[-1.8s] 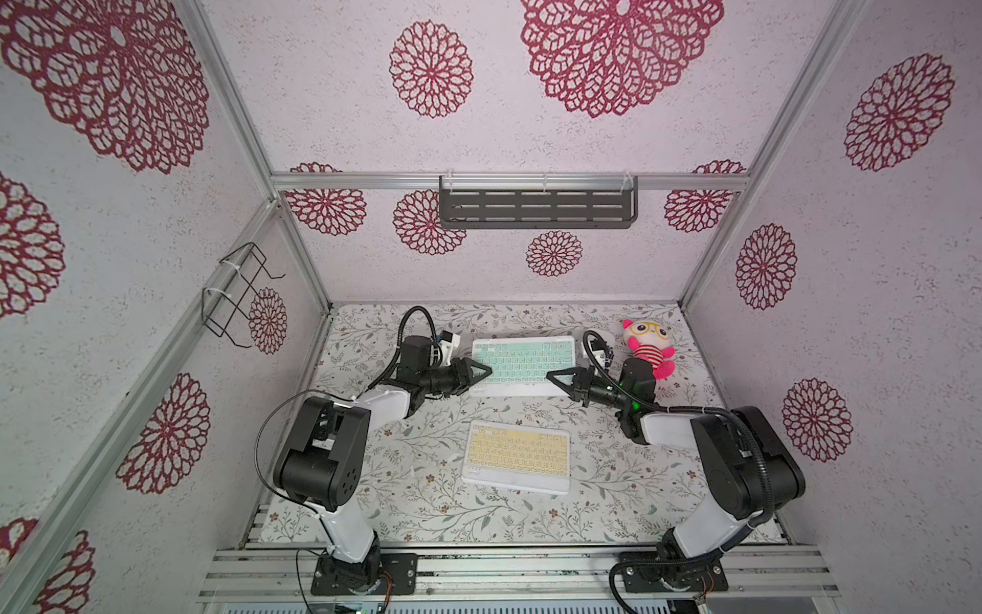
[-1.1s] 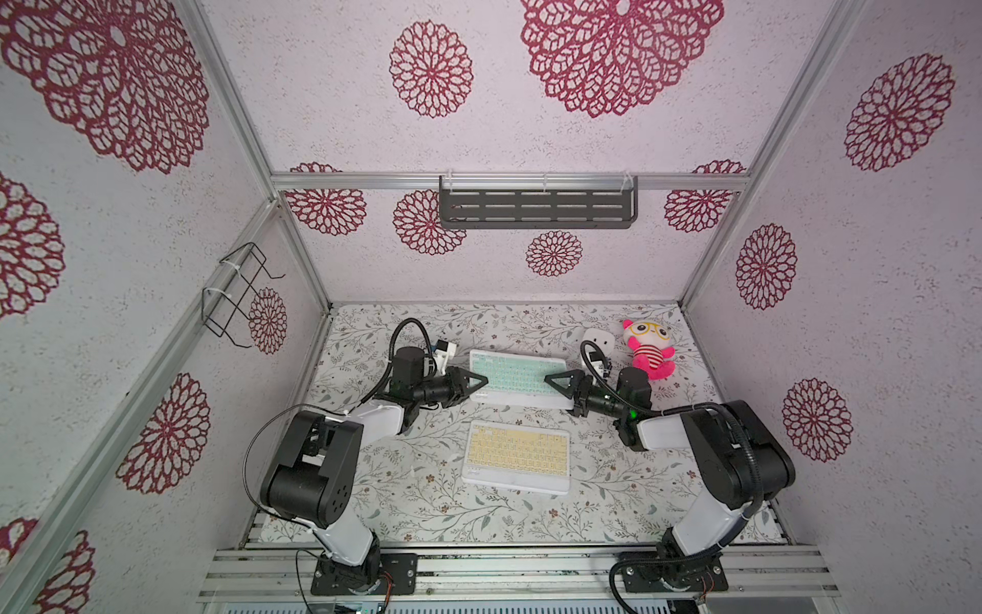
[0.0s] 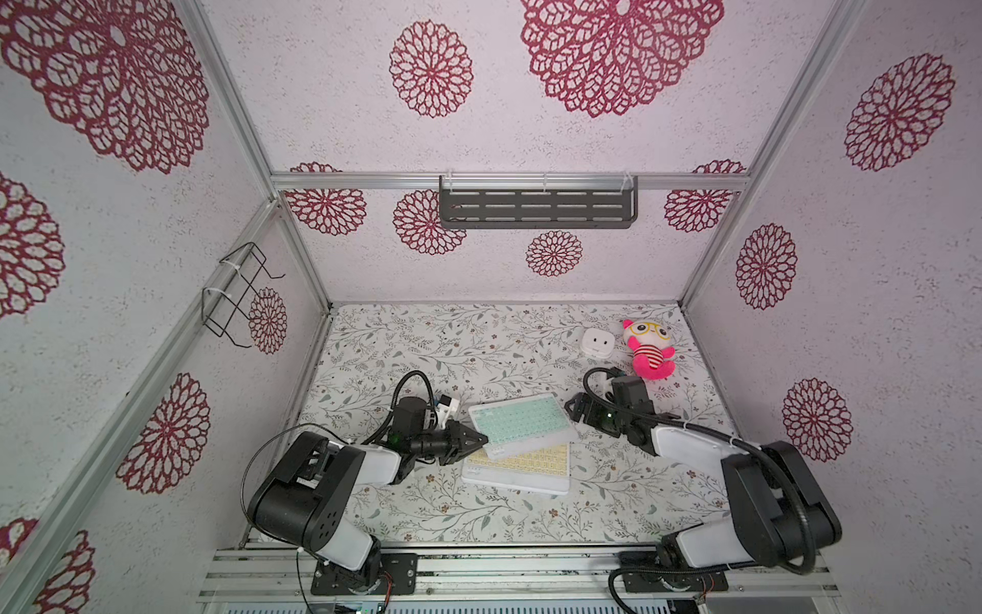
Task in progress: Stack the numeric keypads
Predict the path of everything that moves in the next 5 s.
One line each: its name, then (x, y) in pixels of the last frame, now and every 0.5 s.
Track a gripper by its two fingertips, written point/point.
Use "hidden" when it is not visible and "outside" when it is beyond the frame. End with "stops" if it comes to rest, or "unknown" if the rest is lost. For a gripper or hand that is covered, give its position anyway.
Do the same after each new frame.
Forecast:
mint green keyboard: (522, 424) (519, 428) (519, 428) (520, 433) (521, 442) stops
robot's left gripper: (485, 443)/(487, 440) (479, 456)/(486, 448) (469, 446)/(487, 433) (469, 444)/(488, 430) (469, 443)/(488, 429) (465, 442)/(486, 427) (451, 443)/(478, 427) (459, 450)/(490, 435) stops
robot's right gripper: (566, 406)/(593, 417) (543, 398)/(569, 404) (538, 404)/(563, 408) (539, 416)/(566, 421) (544, 438)/(571, 445) (539, 438)/(568, 445) (545, 441)/(578, 449) (535, 435)/(567, 441) (533, 443)/(566, 446) (535, 454)/(570, 455) (532, 452)/(569, 453)

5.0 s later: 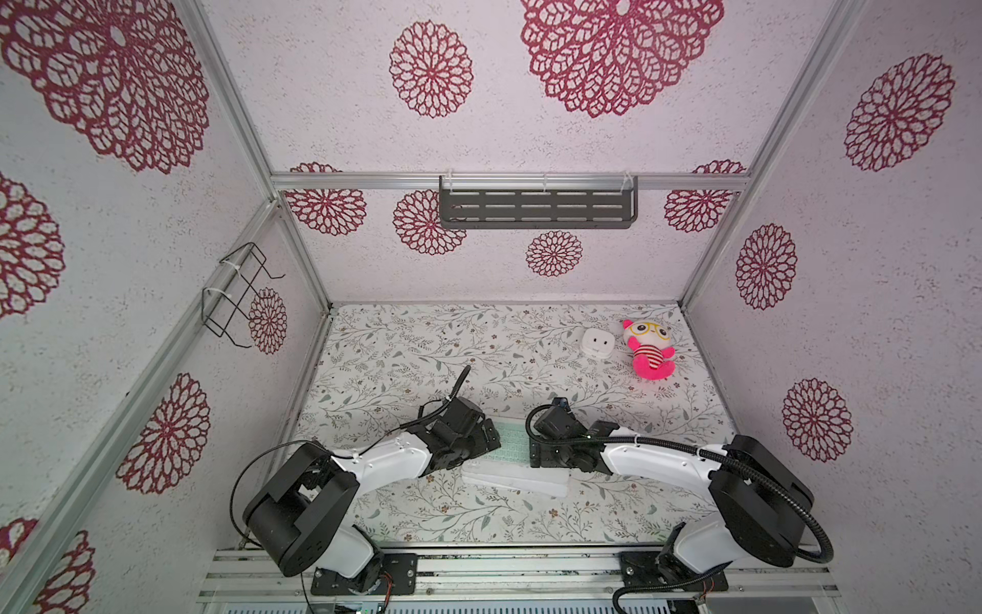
robot's left gripper: (466, 453)/(499, 437) (464, 453)/(498, 439) (465, 449)/(500, 438) (462, 448)/(497, 437) (465, 449)/(500, 439) (465, 447)/(501, 437) (464, 450)/(499, 440) (445, 429)/(484, 421) (356, 370)/(396, 353) (317, 393)/(356, 373) (325, 394)/(362, 378)
robot's right gripper: (532, 452)/(569, 453) (531, 457)/(566, 456) (526, 457)/(562, 456) (537, 454)/(574, 457) (530, 447)/(566, 449) (531, 443)/(566, 445) (538, 443)/(575, 445) (559, 416)/(598, 420) (631, 377)/(675, 390) (671, 395)/(713, 414) (655, 389)/(695, 404)

